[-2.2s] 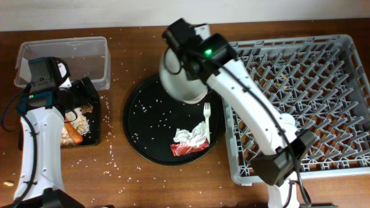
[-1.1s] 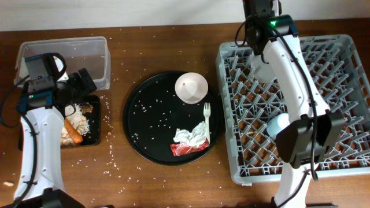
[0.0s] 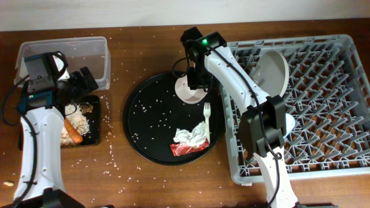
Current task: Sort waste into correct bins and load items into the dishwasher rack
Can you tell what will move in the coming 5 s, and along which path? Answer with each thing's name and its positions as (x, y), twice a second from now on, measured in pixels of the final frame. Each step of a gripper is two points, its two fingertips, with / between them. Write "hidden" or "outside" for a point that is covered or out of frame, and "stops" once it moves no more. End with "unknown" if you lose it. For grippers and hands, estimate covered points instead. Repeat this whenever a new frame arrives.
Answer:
small pale pink bowl: (191, 88) (189, 94) (223, 47) (261, 51) (258, 53) hidden hidden hidden (240, 73) stops
crumpled white napkin: (191, 135) (191, 135) (191, 135) (191, 135) (191, 135) (191, 135) (191, 135) (191, 135) (192, 135) (185, 122) (180, 114)
robot's left gripper: (65, 91)/(92, 78) (65, 91)/(92, 78) (65, 91)/(92, 78) (65, 89)/(92, 76) (65, 89)/(92, 76) (65, 89)/(92, 76) (65, 91)/(92, 78) (80, 92)/(108, 86) (80, 92)/(108, 86) (80, 92)/(108, 86) (91, 89)/(119, 89)
robot's right gripper: (195, 88)/(206, 88) (204, 94)/(205, 94) (248, 38)/(248, 38) (266, 46)/(266, 46) (265, 50)/(265, 50) (235, 68)/(248, 54) (205, 73)/(231, 58) (185, 126)/(203, 110) (184, 150)/(193, 138) (194, 137)/(194, 137) (168, 93)/(189, 79)

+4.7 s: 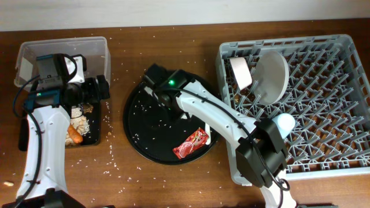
crumpled white napkin: (180, 113) (180, 115) (175, 114) (162, 107) (117, 83) (92, 77) stops
red wrapper: (191, 143) (191, 143) (191, 143) (191, 143) (191, 143) (191, 143) (191, 144) (191, 144) (187, 144) (168, 131) (92, 62)
robot's left gripper: (80, 92)/(108, 86) (147, 88)/(168, 106) (170, 103)/(185, 114) (172, 115)/(172, 115) (106, 69)/(106, 69) (102, 76)/(127, 80) (175, 118)/(191, 136) (177, 125)/(191, 143) (185, 136)/(194, 150) (183, 132)/(183, 132) (89, 52)/(93, 52)
robot's right gripper: (174, 113)/(179, 108) (232, 38)/(258, 35) (237, 47)/(263, 45) (239, 47)/(265, 45) (241, 51)/(267, 48) (241, 52)/(268, 50) (242, 53)/(270, 51) stops

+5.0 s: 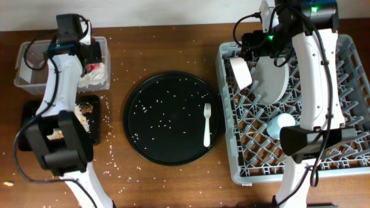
white plastic fork: (207, 125) (207, 125) (207, 125) (206, 124) (196, 119) (178, 107) (178, 107) (184, 103) (192, 99) (193, 96) (195, 93)
robot's left gripper: (89, 52)/(93, 52) (109, 73)/(137, 75) (191, 98)/(213, 106) (198, 114)/(212, 121) (199, 110)/(200, 111) (144, 72)/(165, 69) (97, 72)/(119, 64) (96, 73)/(118, 65) stops
robot's right gripper: (242, 55)/(270, 53) (232, 58)/(260, 54) (248, 54)/(276, 52) (253, 54)/(282, 52) (253, 54)/(281, 52) (189, 73)/(213, 69) (169, 94)/(186, 94) (174, 94)/(177, 94) (194, 66)/(201, 66) (183, 77)/(198, 74) (193, 91)/(196, 90)

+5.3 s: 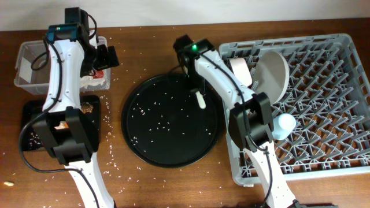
white plastic fork: (196, 91) (211, 102) (225, 114) (240, 125) stops
robot's left gripper: (91, 73)/(117, 65) (91, 73)/(117, 65) (91, 73)/(117, 64) (91, 73)/(117, 64) (91, 73)/(117, 65) (91, 73)/(117, 65) (91, 73)/(117, 65) (60, 29)/(97, 32) (77, 125)/(112, 124) (80, 135)/(113, 132) (79, 135)/(112, 132)
robot's right gripper: (196, 90)/(196, 90) (241, 64)/(242, 64) (244, 90)/(262, 89) (279, 80)/(323, 77) (270, 100)/(306, 92) (255, 129)/(285, 122) stops

